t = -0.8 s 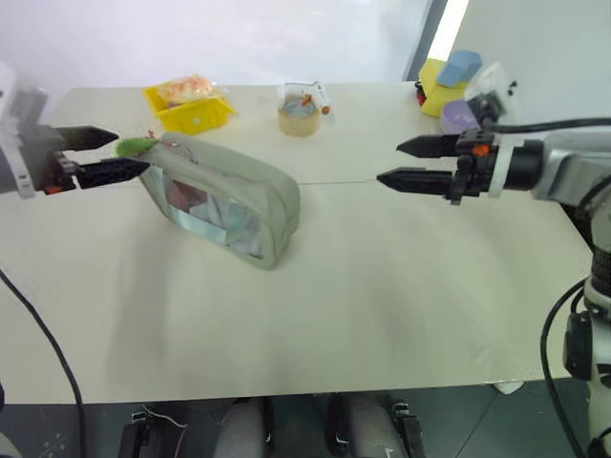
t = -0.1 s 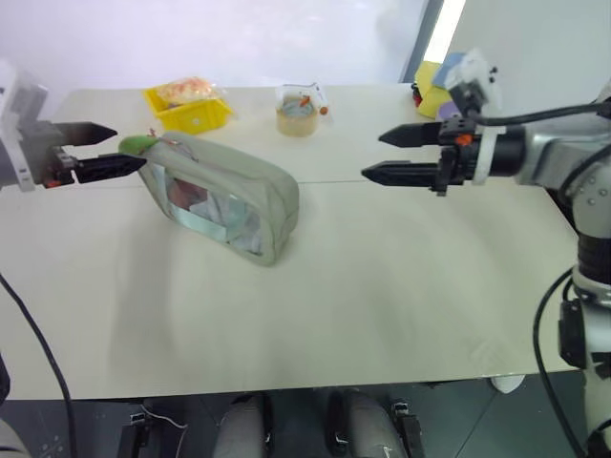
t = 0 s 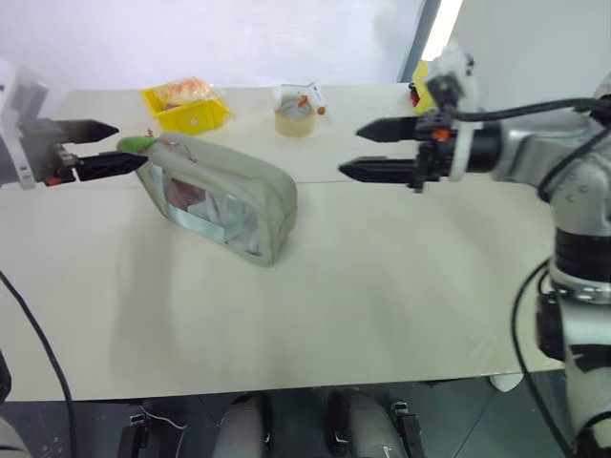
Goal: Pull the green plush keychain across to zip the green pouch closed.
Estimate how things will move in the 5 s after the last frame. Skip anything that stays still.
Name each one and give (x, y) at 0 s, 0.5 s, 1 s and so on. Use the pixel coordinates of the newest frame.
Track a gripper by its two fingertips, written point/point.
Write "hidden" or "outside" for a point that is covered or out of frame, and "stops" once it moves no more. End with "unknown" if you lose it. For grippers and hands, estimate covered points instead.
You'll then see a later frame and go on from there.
green pouch: (221, 198) (222, 196) (234, 193) (273, 196) (277, 195) (274, 196) stops
green plush keychain: (137, 145) (142, 146) (149, 160) (194, 167) (200, 166) (196, 160) (193, 155) (224, 144) (245, 158) (254, 164) (256, 165)
left gripper: (120, 130)/(149, 158) (135, 138)/(163, 169) (146, 143)/(173, 177) (152, 134)/(179, 168) (144, 137)/(171, 170) (165, 143)/(180, 161) (186, 149)/(189, 153) (195, 144)/(204, 160) (187, 166)/(204, 196) (190, 177)/(208, 207) (195, 184)/(207, 198)
right gripper: (355, 133)/(338, 168) (309, 170)/(297, 193) (298, 192)/(291, 203) (335, 180)/(328, 218) (305, 176)/(304, 210) (309, 180)/(305, 205) (312, 185)/(305, 199) (311, 183)/(304, 196) (311, 183)/(303, 195) (303, 169)/(296, 190) (287, 136)/(282, 175)

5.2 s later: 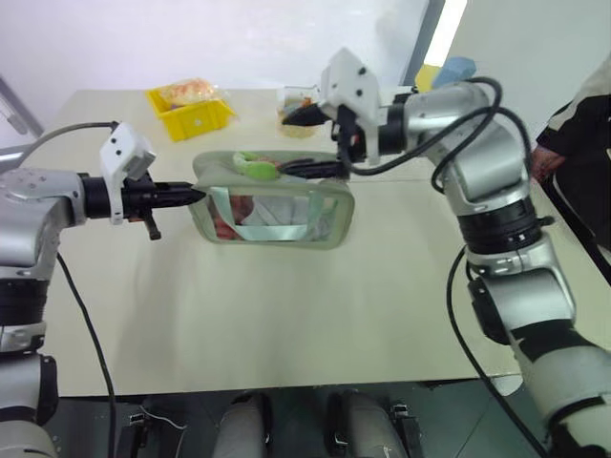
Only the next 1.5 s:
green plush keychain: (257, 166) (258, 160) (311, 163) (395, 177)
right gripper: (281, 122)/(277, 169) (270, 152)/(265, 171) (318, 161)/(314, 172) (397, 175)/(394, 183)

